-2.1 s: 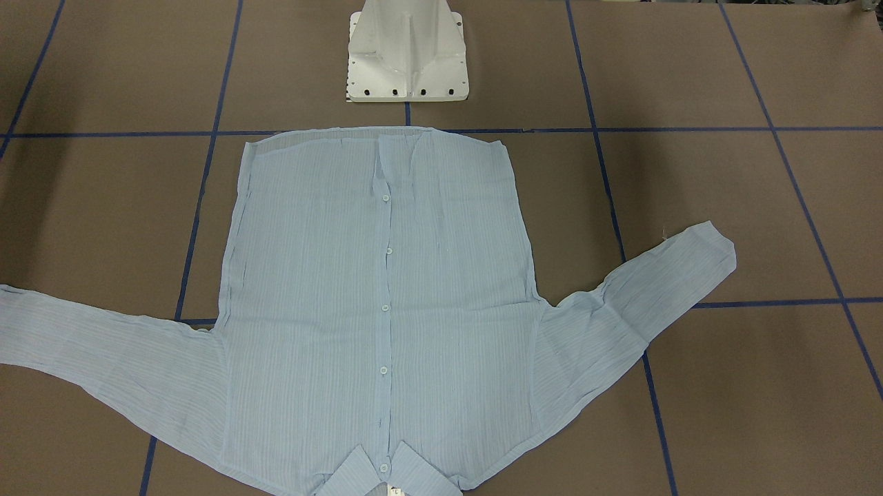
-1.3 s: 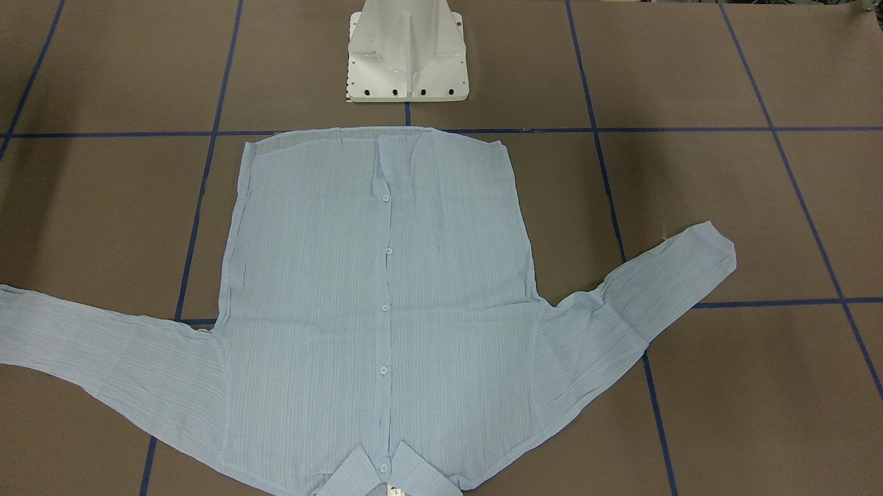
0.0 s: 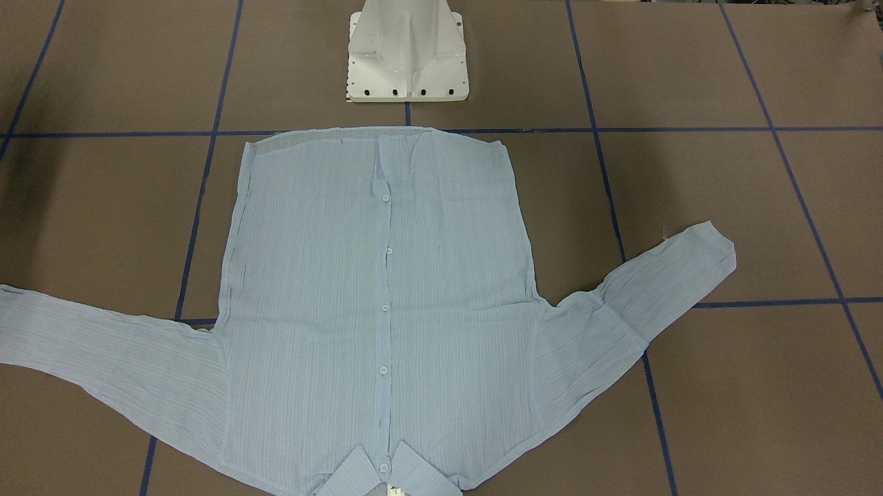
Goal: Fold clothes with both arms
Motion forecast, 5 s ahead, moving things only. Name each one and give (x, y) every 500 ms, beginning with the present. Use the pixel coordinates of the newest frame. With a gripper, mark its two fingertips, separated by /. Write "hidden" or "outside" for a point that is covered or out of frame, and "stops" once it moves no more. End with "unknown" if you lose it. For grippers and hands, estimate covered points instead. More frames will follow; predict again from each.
robot's left gripper: outside outside/(849, 231) (882, 247)/(827, 232) stops
robot's right gripper: outside outside outside outside outside outside outside outside outside outside (98, 311)/(98, 311)

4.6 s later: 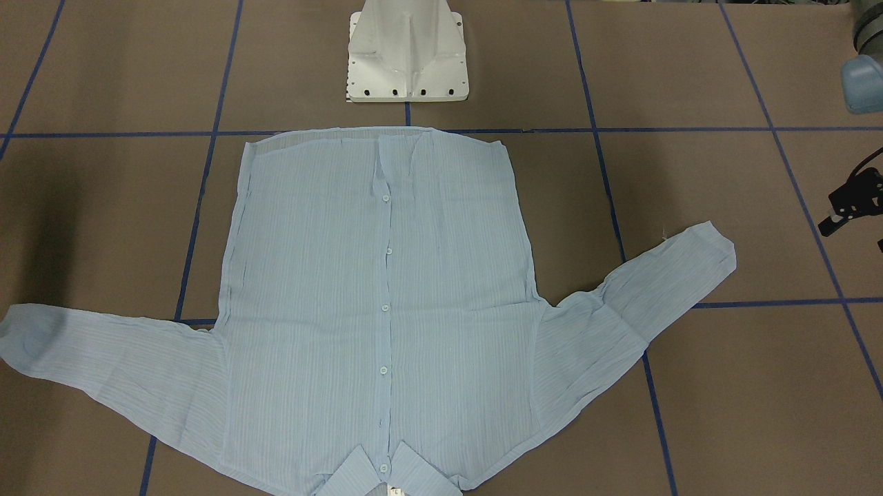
light blue button-up shirt: (379, 321) (388, 320) (396, 319) (405, 318) stops
robot's left gripper: (878, 250)/(823, 233) (879, 251)/(824, 234) (881, 263)/(827, 245) outside/(830, 247) outside/(830, 247) outside/(830, 248) outside/(830, 248) (881, 267)/(828, 250) (843, 278)/(792, 268) (766, 246)/(726, 248) (771, 236)/(733, 243)
robot's right gripper: outside (147, 301)/(147, 301) (292, 298)/(292, 298) (382, 325)/(381, 325) (423, 342)/(423, 342) (448, 342)/(448, 342) (463, 346)/(462, 347) (496, 339)/(458, 351) (495, 328)/(437, 343) (417, 312)/(355, 322) (327, 285)/(263, 298)

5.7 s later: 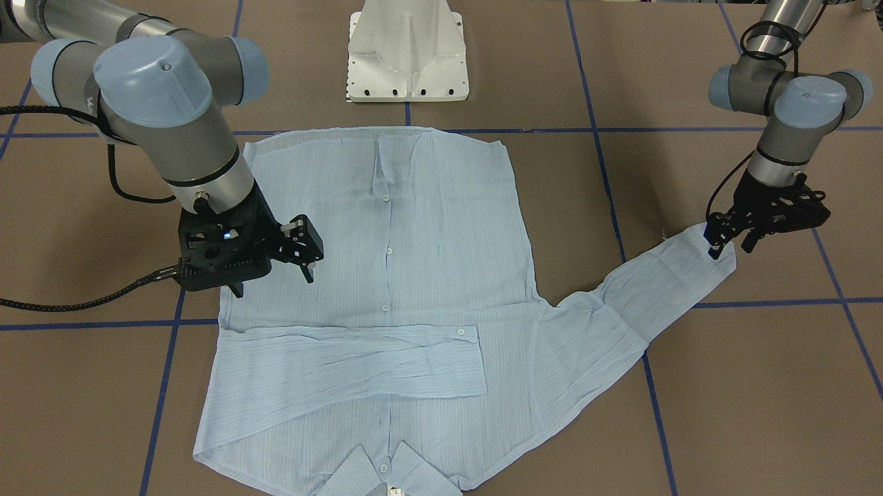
light blue button-up shirt: (410, 318) (410, 318) (410, 318) (410, 318) (410, 318) (407, 319) (400, 320) (391, 319) (383, 317) (375, 316) (375, 316)
robot's left gripper: (744, 252)/(713, 257) (745, 251)/(718, 256) (741, 252)/(721, 256) (738, 252)/(723, 254) (727, 249)/(726, 249) (702, 241)/(702, 241) (646, 267)/(646, 267) (542, 282)/(542, 282) (395, 281)/(395, 281) (360, 269)/(359, 269) (311, 303)/(311, 303)
robot's right gripper: (308, 279)/(244, 293) (310, 279)/(246, 293) (310, 280)/(246, 293) (310, 281)/(246, 294) (307, 282)/(243, 295) (256, 287)/(192, 298) (157, 269)/(91, 281) (95, 262)/(29, 272) (77, 265)/(11, 274) stops

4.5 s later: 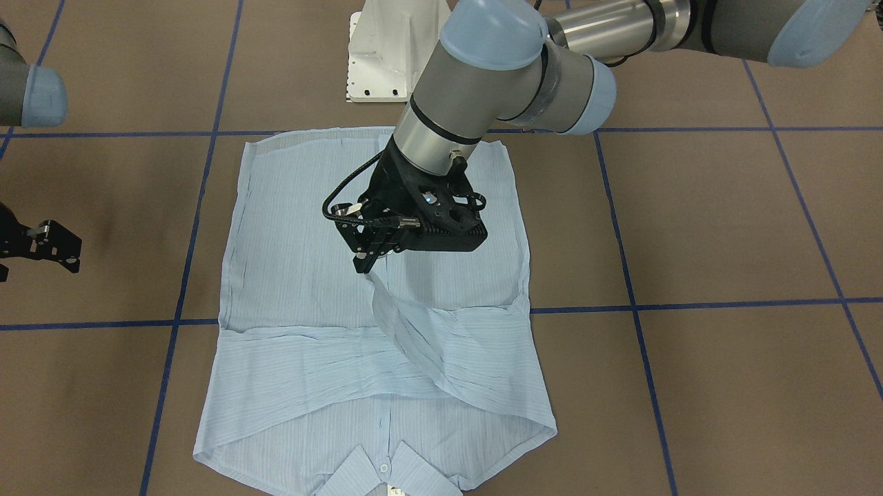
robot's left gripper: (360, 268)/(360, 268) (312, 302)/(312, 302) (307, 317)/(307, 317) (296, 286)/(260, 280) (344, 272)/(296, 264) (443, 222)/(394, 212) (514, 189)/(467, 181) (527, 184)/(481, 177) stops
robot's right gripper: (75, 268)/(9, 276) (75, 271)/(8, 279) (71, 272)/(4, 280) (70, 273)/(2, 281) (90, 263)/(26, 270) (155, 231)/(99, 237) (239, 181)/(191, 185) (271, 157)/(226, 159) (269, 154)/(225, 154) (269, 157)/(234, 157) (265, 157)/(239, 157)

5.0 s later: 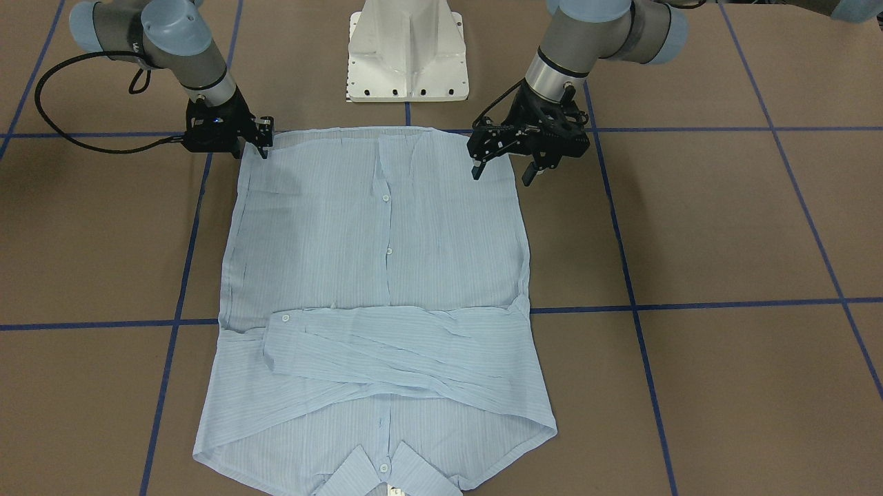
robot's left gripper: (522, 184)/(476, 178) (522, 184)/(476, 177) (521, 184)/(475, 177) (521, 188)/(476, 183) (521, 169)/(480, 168) (520, 155)/(482, 156) (517, 157)/(488, 158) (512, 155)/(489, 156) (511, 154)/(491, 155) stops
robot's right gripper: (265, 157)/(240, 157) (265, 154)/(241, 154) (260, 154)/(246, 154) (252, 154)/(252, 154) (252, 155)/(252, 155) (256, 152)/(255, 152) (253, 154)/(253, 154) (250, 156)/(250, 156) stops

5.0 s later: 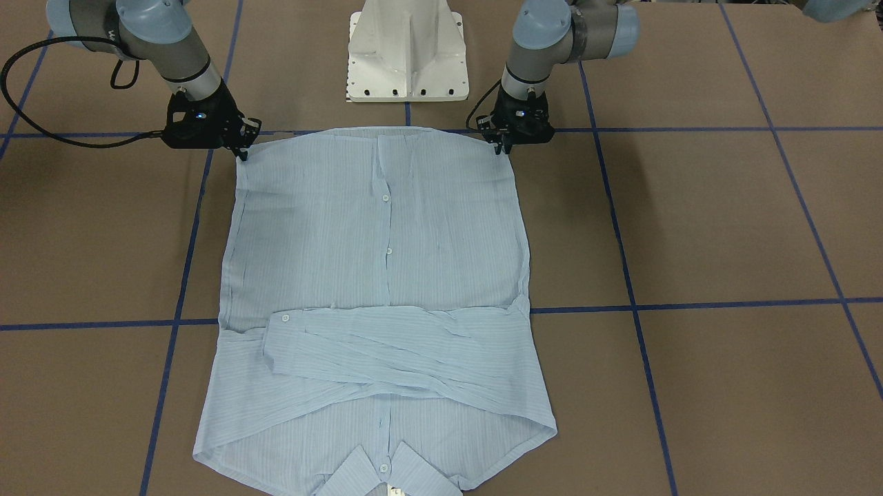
light blue button-up shirt: (375, 316) (375, 316) (375, 317) (376, 323) (376, 329) (376, 336) (376, 348) (375, 362) (375, 379) stops
robot's left gripper: (506, 152)/(497, 153) (502, 152)/(497, 152) (500, 148)/(500, 148) (503, 137)/(503, 137) (513, 153)/(513, 153) (527, 165)/(526, 165) (525, 178)/(524, 178) (552, 253)/(551, 254) (555, 339)/(554, 339) (558, 372)/(557, 372) (558, 390)/(558, 390)
robot's right gripper: (244, 159)/(244, 159) (243, 159)/(243, 159) (242, 159)/(242, 159) (233, 163)/(232, 163) (224, 175)/(224, 175) (202, 211)/(202, 211) (195, 233)/(194, 233) (187, 283)/(187, 283) (182, 351)/(181, 351) (195, 409)/(194, 409) (182, 434)/(182, 434)

